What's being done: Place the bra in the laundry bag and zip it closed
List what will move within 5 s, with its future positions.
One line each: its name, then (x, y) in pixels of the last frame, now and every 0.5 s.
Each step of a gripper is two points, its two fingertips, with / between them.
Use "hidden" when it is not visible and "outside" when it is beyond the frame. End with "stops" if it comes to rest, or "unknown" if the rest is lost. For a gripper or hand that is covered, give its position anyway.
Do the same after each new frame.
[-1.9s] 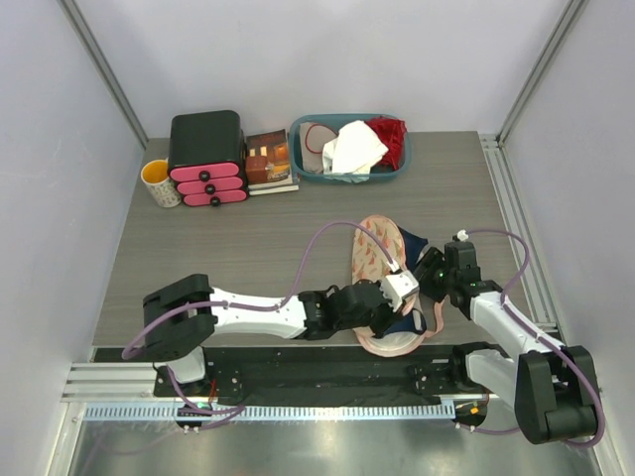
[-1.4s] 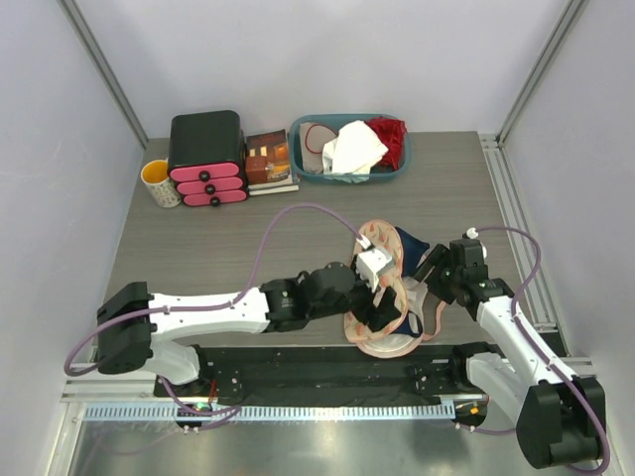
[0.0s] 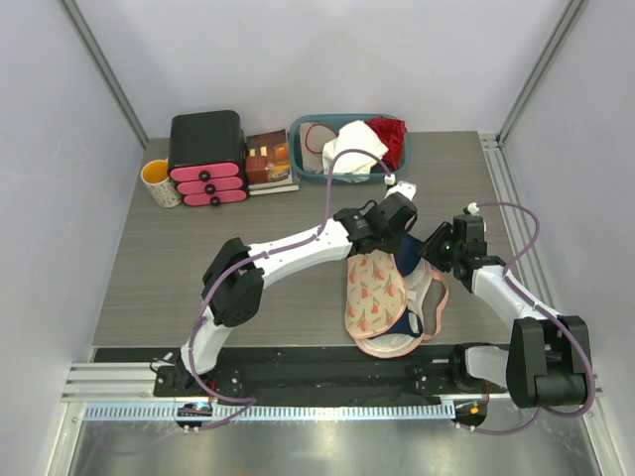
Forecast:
navy blue bra: (396, 282) (396, 282) (396, 282) (395, 287) (393, 293) (392, 297) (392, 298) (390, 296) (383, 290) (376, 284) (371, 279)
peach floral laundry bag: (388, 294) (388, 294) (388, 294) (386, 298) (383, 304) (382, 307) (381, 309) (379, 308) (372, 303) (365, 298) (361, 293)
robot's left gripper: (392, 242)/(394, 243) (383, 240)/(401, 247) (396, 238)/(396, 238) (397, 244)/(397, 244) (407, 254)/(408, 254) (380, 246)/(402, 253) (390, 264)/(411, 274) (391, 271)/(394, 273) (382, 255)/(383, 255) (385, 249)/(386, 249) (358, 245)/(386, 256)
robot's right gripper: (416, 249)/(425, 255) (416, 248)/(424, 254) (414, 252)/(419, 255) (406, 263)/(406, 264) (400, 273)/(405, 277) (406, 267)/(427, 280) (418, 280)/(432, 292) (408, 287)/(419, 297) (382, 281)/(391, 286) (377, 272)/(388, 277) (388, 267)/(409, 276)

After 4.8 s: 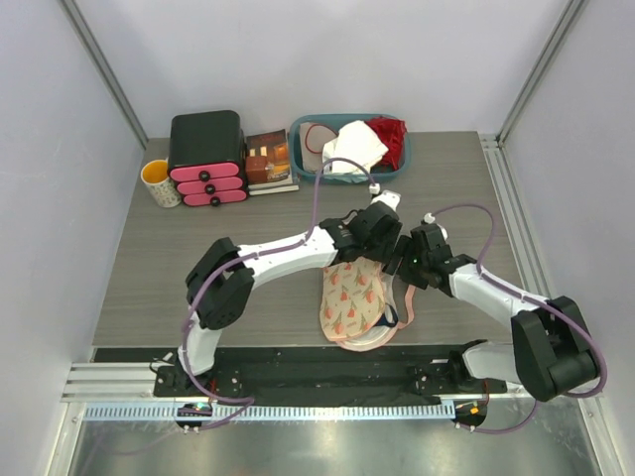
navy blue bra: (371, 280) (372, 277) (372, 275) (372, 272) (369, 265) (365, 264) (358, 264) (352, 265) stops
peach floral laundry bag: (360, 295) (362, 291) (364, 288) (365, 284) (367, 282) (367, 280) (361, 273) (356, 266) stops
robot's left gripper: (371, 246)/(390, 253) (329, 248)/(335, 249) (312, 290)/(312, 290) (342, 315)/(343, 315) (321, 297)/(332, 298) (308, 278)/(315, 278) (301, 274)/(309, 274) (269, 285)/(291, 282) (283, 279)/(301, 276) (309, 266)/(320, 264) (278, 244)/(283, 241)
robot's right gripper: (384, 270)/(403, 279) (401, 269)/(418, 276) (400, 276)/(403, 277) (379, 245)/(381, 246) (398, 235)/(413, 238) (426, 295)/(437, 301) (418, 298)/(425, 303) (415, 242)/(426, 247) (414, 253)/(433, 261) (389, 270)/(412, 275) (399, 267)/(421, 274)

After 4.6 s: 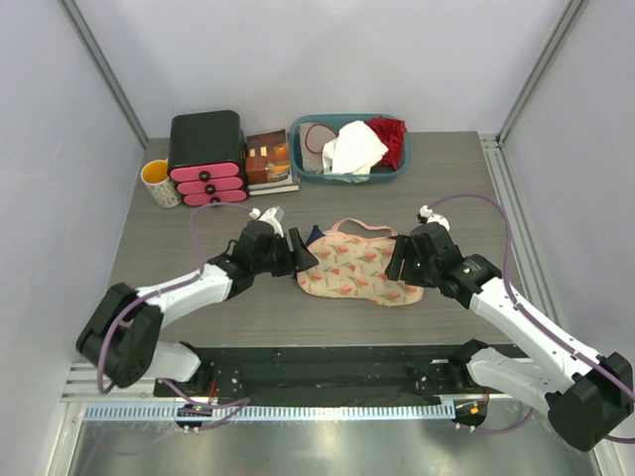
peach floral laundry bag: (359, 266) (359, 266) (360, 266) (360, 266) (360, 266) (360, 266) (360, 269) (360, 272) (359, 287) (359, 302) (359, 302)
robot's left gripper: (299, 265)/(317, 260) (278, 244)/(281, 243) (292, 252)/(294, 251) (285, 241)/(302, 235) (293, 249)/(308, 245) (289, 250)/(304, 246) (286, 250)/(302, 246) (284, 251)/(300, 248) (284, 248)/(301, 244) (289, 254)/(306, 250) (294, 258)/(311, 255)
robot's right gripper: (387, 271)/(409, 276) (414, 262)/(432, 271) (428, 263)/(443, 273) (422, 254)/(441, 264) (362, 221)/(384, 220) (345, 237)/(357, 233) (344, 244)/(355, 240) (347, 248)/(347, 248) (337, 326)/(347, 320) (375, 242)/(398, 249) (390, 261)/(411, 268)

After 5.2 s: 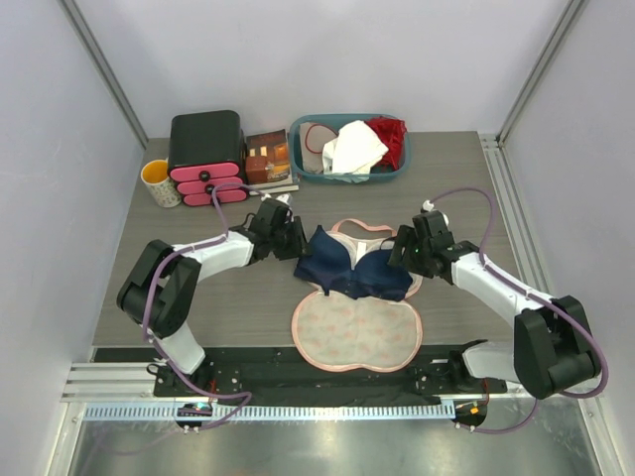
navy blue bra: (352, 268) (359, 266) (360, 267) (365, 268) (368, 268) (372, 268) (379, 270) stops
peach floral laundry bag: (359, 302) (365, 299) (366, 298) (371, 300) (373, 300) (376, 298) (380, 297) stops
robot's left gripper: (303, 254)/(312, 252) (323, 245)/(323, 245) (320, 241)/(330, 240) (328, 245)/(330, 245) (331, 245)/(333, 245) (336, 246)/(338, 246) (345, 248)/(347, 247) (328, 240)/(344, 239) (311, 237)/(317, 236) (323, 250)/(329, 248) (331, 251)/(333, 251)
robot's right gripper: (389, 261)/(411, 269) (388, 258)/(410, 266) (388, 258)/(410, 266) (399, 257)/(422, 266) (430, 260)/(431, 260) (423, 263)/(423, 263) (424, 262)/(425, 262) (416, 248)/(423, 249) (410, 250)/(417, 252) (388, 255)/(397, 256) (362, 258)/(371, 259)

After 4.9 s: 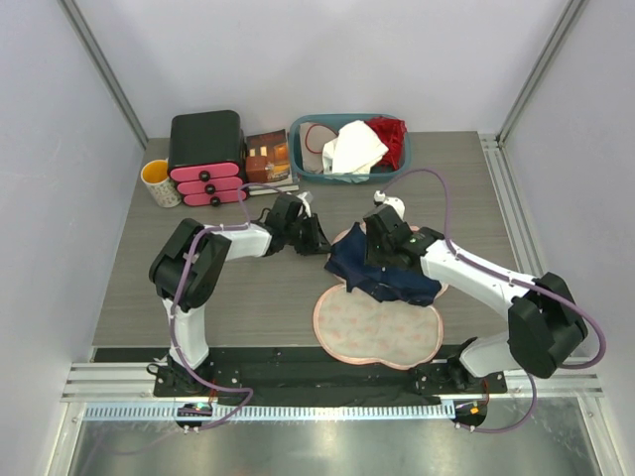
navy blue bra: (379, 270) (377, 272) (372, 274) (366, 273) (363, 272) stops
robot's left gripper: (330, 252)/(333, 251) (326, 253)/(327, 253) (317, 259)/(318, 259) (311, 263)/(311, 263) (308, 265)/(309, 265) (308, 265)/(308, 265) (308, 265)/(308, 264) stops
robot's right gripper: (366, 258)/(375, 259) (344, 268)/(365, 265) (335, 275)/(346, 271) (347, 264)/(348, 264) (333, 271)/(350, 262) (332, 290)/(350, 278) (343, 282)/(344, 282) (355, 276)/(355, 276) (360, 261)/(360, 261) (347, 275)/(363, 266) (368, 292)/(390, 292)

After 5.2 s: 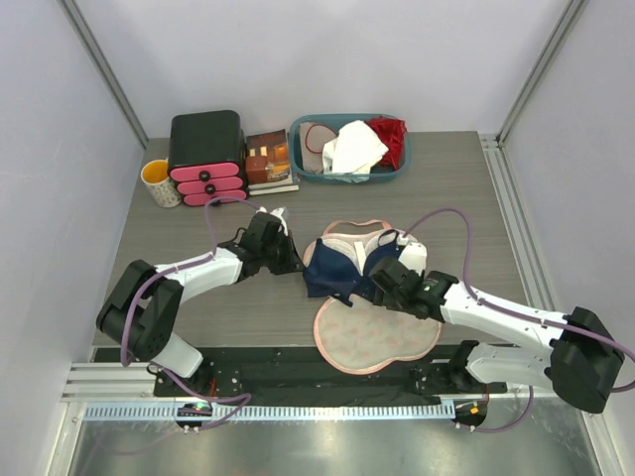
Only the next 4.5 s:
navy blue bra: (360, 270) (360, 270) (356, 267) (352, 265) (351, 263) (353, 263) (353, 263) (353, 263) (354, 260) (358, 256)
robot's right gripper: (379, 297)/(399, 300) (388, 288)/(405, 299) (398, 279)/(403, 283) (391, 255)/(391, 256) (391, 253)/(391, 253) (388, 264)/(409, 270) (355, 274)/(385, 270) (321, 292)/(339, 275) (328, 277)/(329, 277) (342, 250)/(342, 250)

